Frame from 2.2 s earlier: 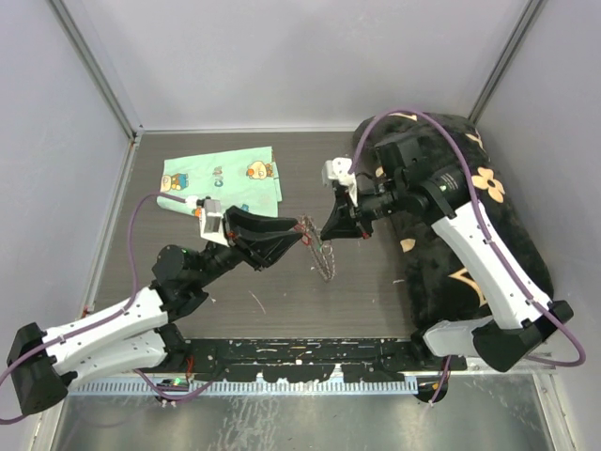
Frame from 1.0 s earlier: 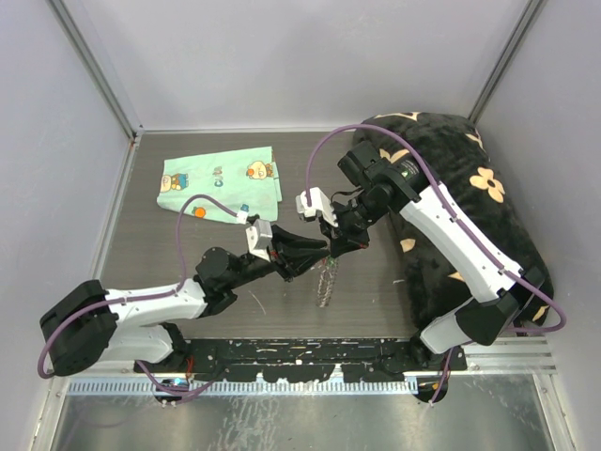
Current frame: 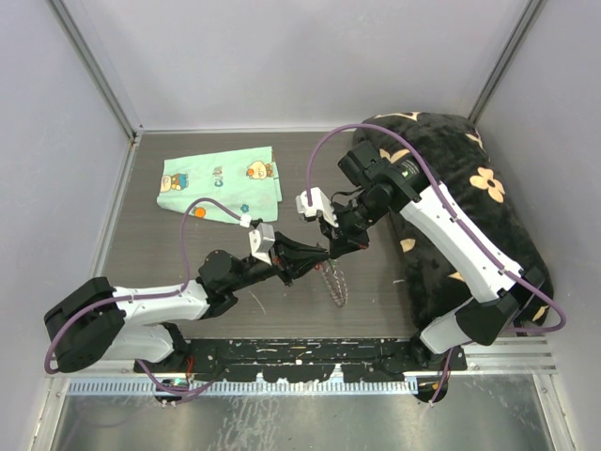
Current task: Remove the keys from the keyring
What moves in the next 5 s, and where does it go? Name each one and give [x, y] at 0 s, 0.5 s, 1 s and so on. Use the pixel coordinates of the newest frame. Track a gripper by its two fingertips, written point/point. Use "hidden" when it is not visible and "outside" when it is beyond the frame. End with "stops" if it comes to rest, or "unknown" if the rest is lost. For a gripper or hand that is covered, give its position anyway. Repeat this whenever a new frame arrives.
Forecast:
keyring with keys and chain loop: [332, 278] [332, 280] [321, 273] [324, 271] [326, 270] [324, 270] [322, 270] [324, 268] stops
robot's left gripper: [328, 252]/[329, 254] [328, 251]/[328, 253] [322, 248]/[323, 249] [320, 245]/[320, 246] [320, 243]/[320, 244] [320, 241]/[320, 242] [322, 240]/[322, 241] [321, 237]/[322, 238] stops
robot's right gripper: [331, 256]/[331, 256] [332, 258]/[331, 255] [337, 255]/[333, 236] [341, 257]/[334, 230] [335, 242]/[332, 230] [333, 246]/[330, 236] [331, 244]/[330, 241] [331, 243]/[331, 243] [332, 248]/[330, 245] [333, 248]/[331, 241] [327, 242]/[325, 234]

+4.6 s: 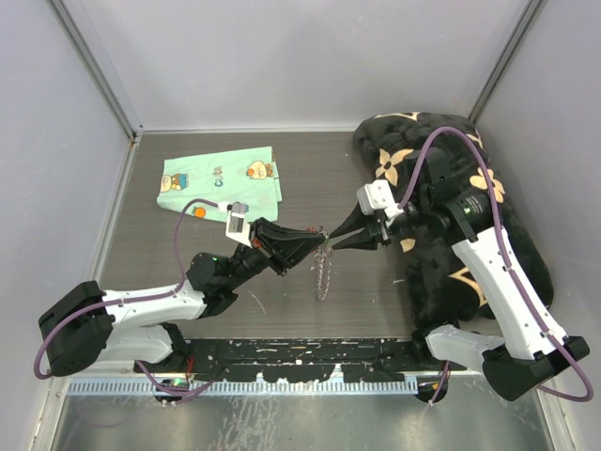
keyring with keys and chain loop: [322, 263] [323, 264] [325, 265] [321, 263] [321, 261] [321, 262] [322, 269] [323, 274] stops
robot's left gripper: [322, 234]/[322, 235] [322, 234]/[322, 235] [323, 233]/[323, 235] [322, 232]/[322, 233] [311, 232]/[313, 241] [283, 231]/[293, 252] [307, 246]/[318, 264] [313, 235]/[320, 248] [321, 241]/[325, 249] stops
robot's right gripper: [332, 246]/[330, 237] [326, 243]/[325, 235] [325, 240]/[324, 236] [324, 237]/[324, 237] [324, 239]/[324, 239] [324, 244]/[324, 244] [324, 250]/[324, 250] stops

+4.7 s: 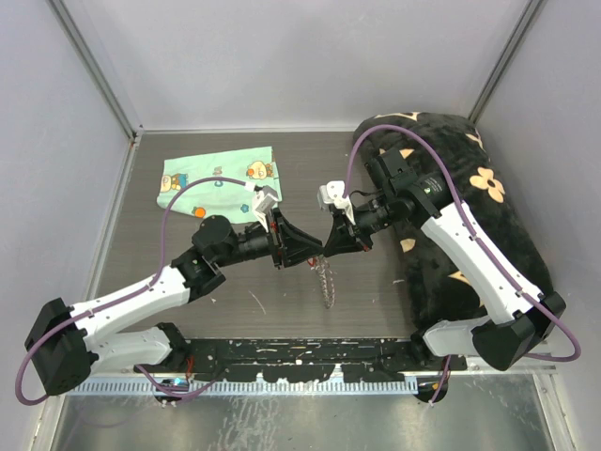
robot's right gripper: [324, 253]/[324, 253] [324, 254]/[324, 254] [324, 255]/[324, 255] [323, 257]/[320, 247] [330, 267]/[323, 243] [325, 258]/[322, 245] [322, 252]/[320, 243] [321, 248]/[321, 246] [324, 245]/[324, 245] [323, 247]/[323, 246] [335, 255]/[333, 243]

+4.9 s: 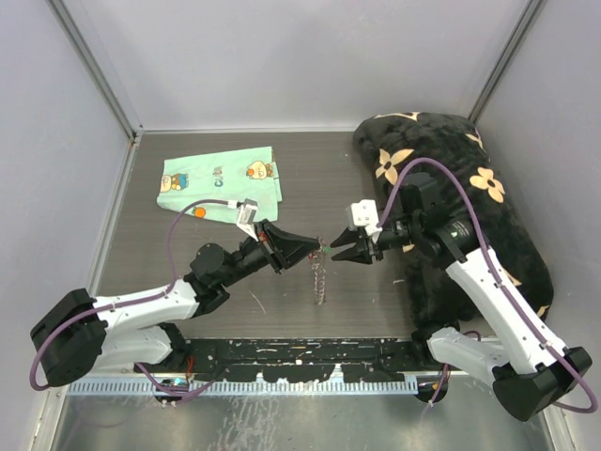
keyring with keys and chain loop: [319, 270] [322, 275] [325, 281] [322, 284] [322, 283] [325, 280] [325, 281] [326, 283] [327, 284] [330, 282] [333, 279]
robot's left gripper: [319, 241]/[319, 242] [323, 253]/[323, 254] [323, 252]/[323, 253] [323, 252]/[323, 253] [324, 250]/[325, 251] [322, 250]/[323, 252] [326, 252]/[326, 253] [327, 253]/[327, 254] [328, 252]/[328, 253] [329, 250]/[329, 251] [318, 241]/[321, 256]
robot's right gripper: [332, 256]/[331, 246] [330, 260]/[329, 251] [329, 258]/[328, 254] [328, 257]/[327, 256] [326, 260]/[326, 259] [333, 257]/[331, 251] stops

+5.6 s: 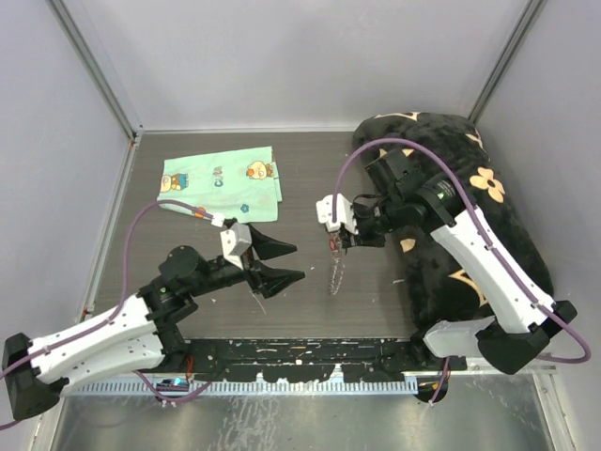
keyring with keys and chain loop: [336, 264] [337, 276] [336, 278] [334, 279] [338, 279] [343, 280] [337, 280] [324, 283] [321, 287] [326, 290] [326, 290]
robot's left gripper: [298, 249]/[306, 272] [320, 243]/[325, 259] [327, 247]/[331, 260] [333, 251]/[335, 259] [336, 254]/[338, 259] [338, 256]/[339, 258] [335, 255]/[336, 257] [325, 257]/[325, 258] [322, 259]/[322, 261] [326, 263]/[326, 265] [327, 263]/[327, 265]
robot's right gripper: [343, 245]/[343, 244] [343, 254]/[343, 254] [341, 256]/[340, 255] [340, 257]/[340, 256] [340, 258]/[340, 258] [341, 258]/[340, 258] [347, 256]/[344, 243] [343, 264]/[336, 241] [338, 266]/[332, 251] [335, 269]/[330, 257] [334, 267]/[331, 260]

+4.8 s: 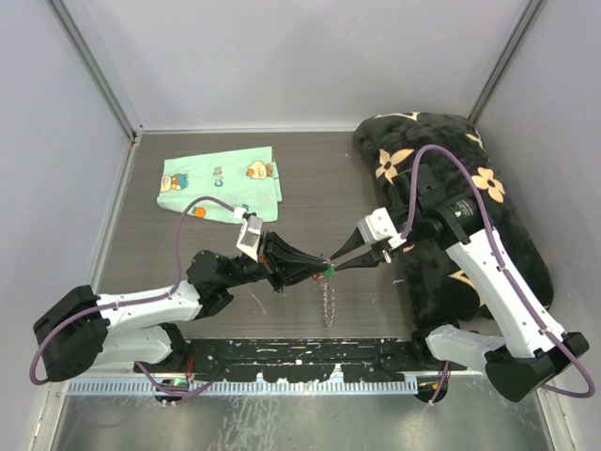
keyring with keys and chain loop: [327, 290] [325, 289] [324, 286] [322, 283] [326, 284] [327, 284] [327, 283] [328, 282] stops
robot's left gripper: [326, 263]/[326, 265] [327, 262]/[327, 264] [326, 257]/[326, 258] [326, 252]/[326, 254] [328, 255]/[328, 256] [329, 254]/[329, 255] [327, 250]/[327, 251] [327, 250]/[327, 251] [328, 249]/[328, 250] stops
robot's right gripper: [334, 268]/[330, 259] [333, 265]/[333, 263] [333, 265]/[333, 265] [336, 268]/[334, 264] [333, 263]/[330, 254] [331, 258]/[329, 251] [330, 258]/[329, 250] [330, 258]/[328, 249] [329, 256]/[327, 247] [327, 254]/[326, 247] [327, 252]/[326, 245]

